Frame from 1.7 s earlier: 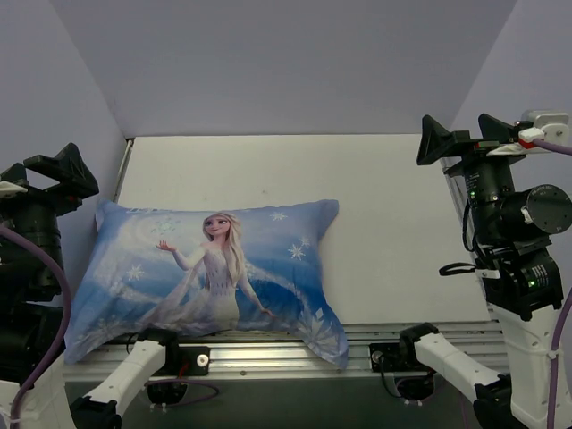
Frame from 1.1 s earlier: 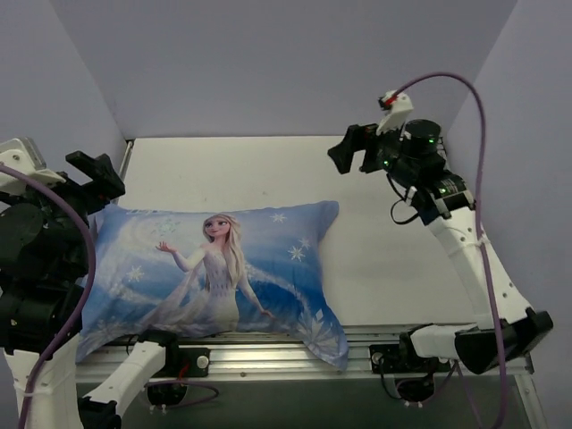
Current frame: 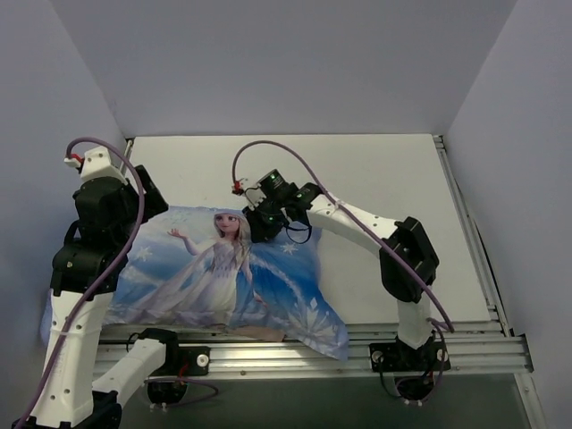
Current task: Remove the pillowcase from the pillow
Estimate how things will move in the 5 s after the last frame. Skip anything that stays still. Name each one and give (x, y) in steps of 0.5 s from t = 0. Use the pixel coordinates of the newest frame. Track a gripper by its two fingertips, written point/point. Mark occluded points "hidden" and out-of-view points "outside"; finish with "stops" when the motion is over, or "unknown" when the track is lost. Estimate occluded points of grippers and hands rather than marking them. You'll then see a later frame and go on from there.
blue and pink printed pillowcase: (199, 277) (245, 244) (273, 223) (274, 222) (282, 217) (303, 200) (292, 211) (277, 239) (275, 238) stops
robot's left gripper: (123, 204)/(158, 190) (143, 201)/(175, 187) (194, 202)/(221, 190) (220, 221)/(245, 210) (236, 226)/(257, 214) (262, 210)/(281, 198) (230, 249)/(249, 234) (181, 232)/(205, 216) (210, 207)/(237, 196) (210, 258)/(236, 247) (210, 232)/(236, 221)
robot's right gripper: (255, 240)/(257, 238) (327, 206)/(330, 206) (288, 209)/(311, 201) (296, 183)/(318, 186) (291, 188)/(293, 188) (274, 171)/(276, 169) (259, 217)/(261, 215) (223, 238)/(241, 219) (289, 215)/(315, 206) (327, 218)/(353, 219) (345, 219)/(371, 225)

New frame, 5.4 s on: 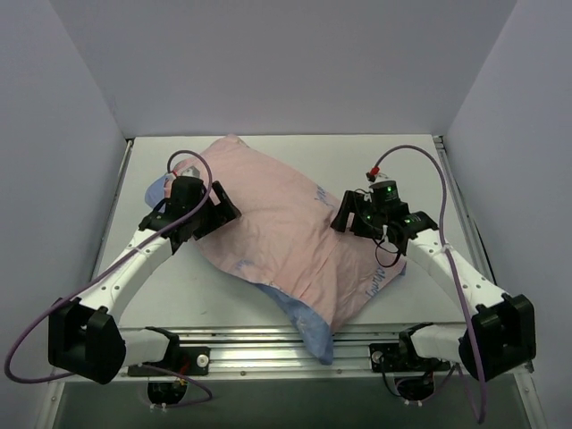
blue and pink printed pillowcase: (275, 234) (265, 225) (261, 227) (241, 223) (241, 223) (239, 223) (235, 216) (232, 214) stops
robot's left gripper: (215, 226)/(239, 212) (209, 213)/(234, 202) (245, 193)/(272, 190) (217, 189)/(242, 178) (228, 194)/(255, 186) (227, 196)/(253, 188) (212, 195)/(236, 183) (222, 189)/(248, 182) (272, 177)/(301, 185) (273, 205)/(299, 210) (269, 202)/(295, 208)
robot's right gripper: (332, 225)/(354, 230) (303, 185)/(325, 186) (301, 215)/(325, 208) (319, 229)/(342, 226) (303, 232)/(321, 228) (303, 241)/(306, 240) (361, 247)/(362, 247) (341, 213)/(359, 218) (313, 200)/(332, 203) (346, 202)/(349, 203) (335, 216)/(336, 217)

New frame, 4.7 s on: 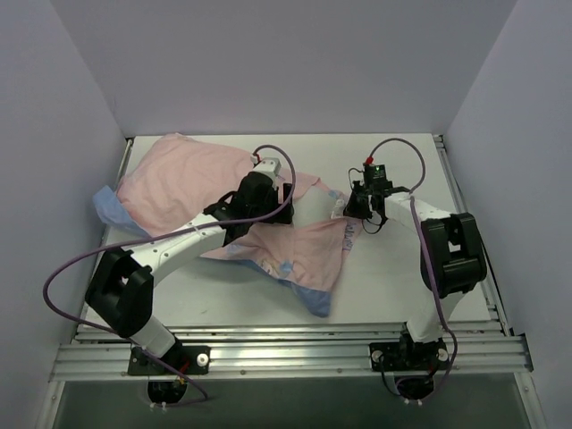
blue and pink printed pillowcase: (231, 214) (229, 214) (229, 214) (229, 213) (226, 214) (222, 214) (220, 216) (222, 215) (223, 214) (223, 213) (220, 211)
white pillow: (232, 208) (231, 208) (231, 208) (231, 206) (227, 205) (223, 204) (223, 204) (223, 204) (223, 202) stops
robot's left gripper: (266, 209)/(292, 212) (286, 178)/(312, 192) (315, 194)/(331, 215) (312, 202)/(320, 212) (311, 206)/(311, 206) (301, 198)/(301, 198) (295, 198)/(295, 198) (284, 189)/(284, 189) (303, 181)/(303, 181) (302, 177)/(302, 177) (299, 167)/(299, 167)
robot's right gripper: (345, 213)/(346, 214) (333, 217)/(334, 217) (333, 216)/(334, 217) (331, 223)/(332, 223) (335, 226)/(337, 226) (321, 219)/(323, 220) (342, 212)/(343, 213) (341, 217)/(344, 218) (311, 204)/(329, 202) (291, 225)/(309, 220) (308, 241)/(310, 241)

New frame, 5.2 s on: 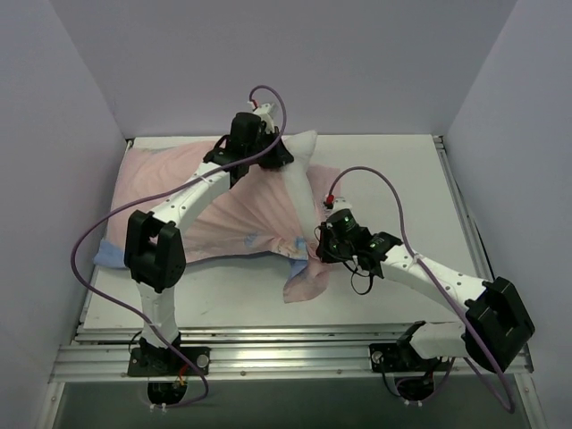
blue and pink printed pillowcase: (216, 209) (212, 211) (216, 213) (216, 213) (220, 222) (217, 222) (217, 222) (218, 221) (223, 213) (234, 202) (233, 201)
white pillow: (220, 198) (215, 198) (220, 202) (222, 204) (227, 207) (226, 209) (226, 212) (227, 214) (230, 205) (237, 191) (235, 191)
robot's left gripper: (291, 157)/(291, 157) (276, 142)/(276, 142) (294, 162)/(294, 162) (296, 166)/(296, 166) (297, 161)/(297, 161) (298, 159)/(302, 157) (262, 159)/(284, 157) (215, 222)/(238, 216) (225, 207)/(247, 202) (226, 191)/(246, 181) (226, 252)/(240, 236)
robot's right gripper: (318, 253)/(319, 253) (331, 268)/(333, 269) (313, 198)/(330, 200) (327, 246)/(334, 247) (327, 261)/(329, 261) (322, 243)/(344, 244) (317, 230)/(344, 231) (300, 234)/(322, 233) (299, 229)/(303, 229) (303, 223)/(305, 222) (299, 223)/(301, 223)

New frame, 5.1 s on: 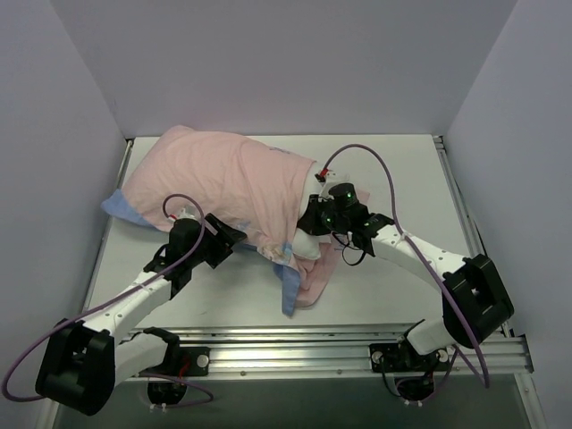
blue and pink printed pillowcase: (232, 200) (232, 200) (237, 199) (245, 200) (250, 205) (241, 204) (232, 199) (225, 193) stops
white pillow: (234, 190) (234, 190) (250, 190) (279, 195) (288, 207) (274, 215) (262, 216) (254, 209) stops
robot's left gripper: (232, 249)/(245, 234) (238, 236)/(246, 226) (229, 224)/(229, 224) (193, 207)/(193, 207) (182, 222)/(197, 208) (228, 170)/(252, 166) (236, 168)/(259, 168) (287, 152)/(307, 163) (302, 173)/(318, 184) (295, 175)/(308, 185) (297, 182)/(297, 182)
robot's right gripper: (298, 224)/(300, 224) (297, 223)/(299, 223) (304, 220)/(306, 219) (357, 204)/(360, 204) (344, 239)/(361, 240) (345, 212)/(368, 213) (302, 239)/(324, 234) (321, 229)/(345, 230) (325, 227)/(326, 227) (321, 227)/(322, 226) (327, 220)/(330, 219)

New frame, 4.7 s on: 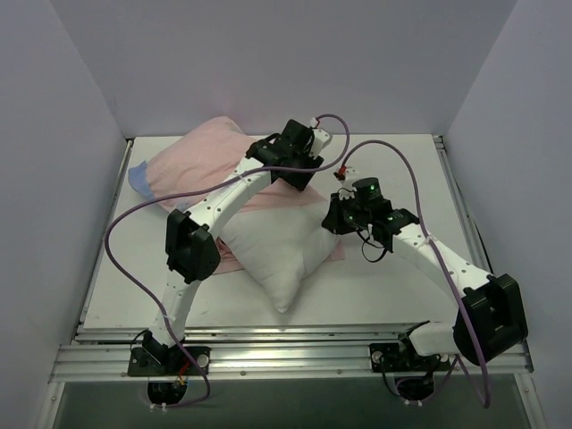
blue and pink printed pillowcase: (223, 189) (222, 193) (213, 192) (204, 191) (202, 188) (202, 188) (202, 188) (201, 189) (198, 200) (185, 208) (176, 211)
white pillow: (250, 206) (253, 208) (244, 207) (236, 206) (232, 206) (231, 206) (231, 206) (232, 207) (241, 218) (235, 211) (230, 203)
robot's left gripper: (292, 176)/(304, 185) (294, 176)/(294, 176) (222, 143)/(222, 143) (275, 170)/(275, 170) (279, 175)/(279, 175) (273, 169)/(282, 174) (274, 169)/(284, 177) (273, 174)/(278, 179) (262, 165)/(262, 165) (233, 146)/(233, 146) (236, 152)/(236, 152)
robot's right gripper: (324, 223)/(326, 223) (332, 215)/(334, 214) (366, 202)/(368, 201) (315, 199)/(341, 202) (301, 218)/(312, 219) (304, 219)/(306, 219) (306, 220)/(308, 220) (305, 220)/(307, 220) (311, 217)/(313, 217) (355, 207)/(357, 207) (342, 208)/(361, 208)

